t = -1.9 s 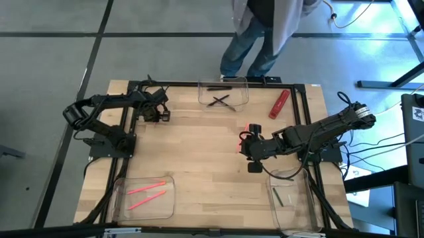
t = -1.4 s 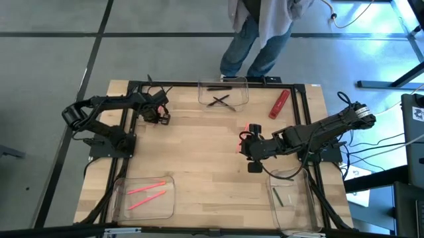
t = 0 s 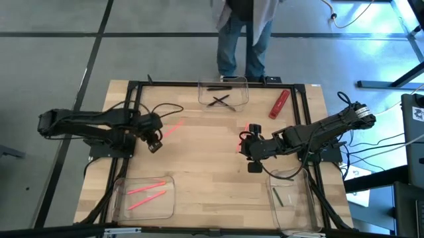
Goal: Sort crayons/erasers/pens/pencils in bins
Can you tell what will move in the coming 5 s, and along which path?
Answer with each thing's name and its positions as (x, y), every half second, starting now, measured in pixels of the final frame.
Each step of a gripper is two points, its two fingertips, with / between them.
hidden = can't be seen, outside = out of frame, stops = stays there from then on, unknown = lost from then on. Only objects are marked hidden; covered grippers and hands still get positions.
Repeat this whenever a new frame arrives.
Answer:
pink pen: (170, 131) (166, 145) (162, 161) (151, 186) (146, 194) (146, 194) (146, 198) (145, 208) (146, 213) stops
robot's left gripper: (159, 141)/(159, 141) (156, 153)/(156, 153) (151, 166)/(151, 166) (136, 190)/(136, 190) (131, 197)/(131, 197) (133, 196)/(133, 196) (133, 193)/(133, 197) (139, 191)/(139, 195) (151, 173)/(152, 177) (157, 167)/(157, 171) (157, 167)/(157, 171)
robot's right gripper: (239, 152)/(240, 145) (239, 152)/(240, 145) (239, 152)/(239, 145) (240, 157)/(240, 150) (241, 164)/(240, 157) (241, 164)/(240, 157) (241, 164)/(240, 157) (239, 156)/(240, 149) (258, 136)/(262, 132) (263, 135)/(268, 133) (259, 142)/(263, 140)

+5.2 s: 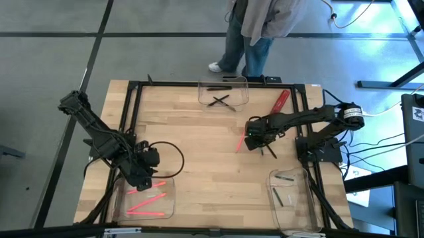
robot's left gripper: (157, 167)/(157, 171) (157, 167)/(157, 171) (157, 167)/(157, 171) (157, 167)/(157, 171) (157, 167)/(157, 171) (161, 163)/(161, 167) (176, 164)/(175, 169) (179, 160)/(178, 165) stops
robot's right gripper: (259, 144)/(263, 142) (258, 147)/(262, 146) (258, 147)/(261, 146) (259, 147)/(259, 146) (250, 144)/(251, 143) (249, 155)/(250, 154) (270, 184)/(272, 183) (288, 199)/(290, 198) (287, 198)/(289, 197) (285, 197)/(290, 195) (282, 186)/(288, 182)

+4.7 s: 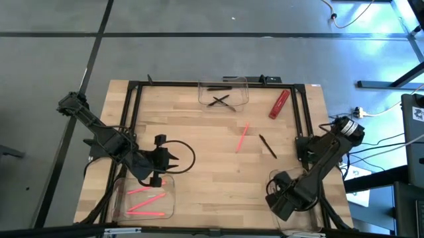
black pen: (268, 146) (268, 146) (268, 146) (268, 146) (268, 146) (268, 146) (259, 143) (244, 137) (229, 131) stops
robot's right gripper: (284, 199)/(290, 196) (272, 174)/(277, 170) (258, 140)/(263, 135) (259, 139)/(263, 136) (259, 139)/(264, 136) (261, 141)/(264, 139) (258, 137)/(259, 136) (241, 120)/(242, 119) (232, 84)/(232, 84) (229, 120)/(229, 120) (219, 130)/(219, 126)

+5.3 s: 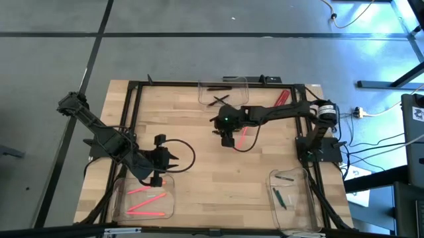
robot's right gripper: (217, 134)/(217, 127) (216, 132)/(217, 126) (217, 132)/(218, 127) (218, 130)/(218, 129) (218, 130)/(218, 129) (219, 130)/(219, 127) (219, 128)/(219, 128) (219, 130)/(219, 127) (224, 130)/(224, 127) stops

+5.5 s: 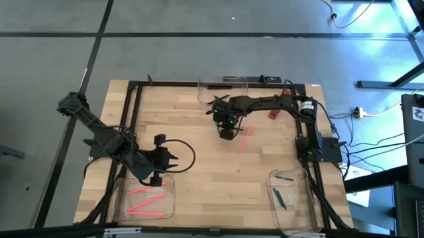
black pen: (229, 128) hidden hidden (218, 100) stops
robot's left gripper: (178, 159)/(178, 165) (178, 159)/(178, 165) (181, 152)/(181, 157) (181, 150)/(182, 155) (181, 150)/(181, 155) (181, 150)/(182, 155) (181, 150)/(182, 155) (201, 145)/(202, 150) (221, 129)/(223, 133) (241, 128)/(242, 132) (249, 121)/(251, 125)
robot's right gripper: (225, 128)/(225, 127) (218, 115)/(218, 114) (219, 93)/(220, 91) (219, 93)/(219, 91) (220, 92)/(221, 88) (233, 107)/(233, 102) (248, 124)/(247, 119) (258, 138)/(258, 133) (262, 139)/(261, 134) (270, 135)/(270, 130) (278, 132)/(278, 126)

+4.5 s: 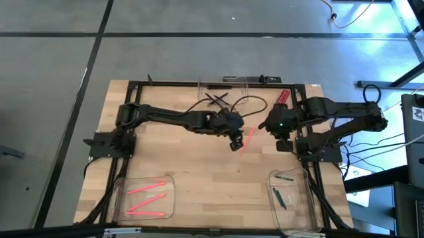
robot's left gripper: (241, 128)/(242, 132) (249, 121)/(251, 125) (254, 126)/(255, 130) (253, 129)/(255, 132) (255, 129)/(257, 132) (255, 130)/(257, 133) (254, 125)/(256, 128) (253, 124)/(257, 130) (251, 127)/(255, 133) (248, 129)/(252, 136) (242, 132)/(246, 139)
robot's right gripper: (270, 135)/(270, 130) (278, 132)/(278, 126) (280, 130)/(280, 125) (279, 131)/(280, 125) (278, 125)/(279, 120) stops

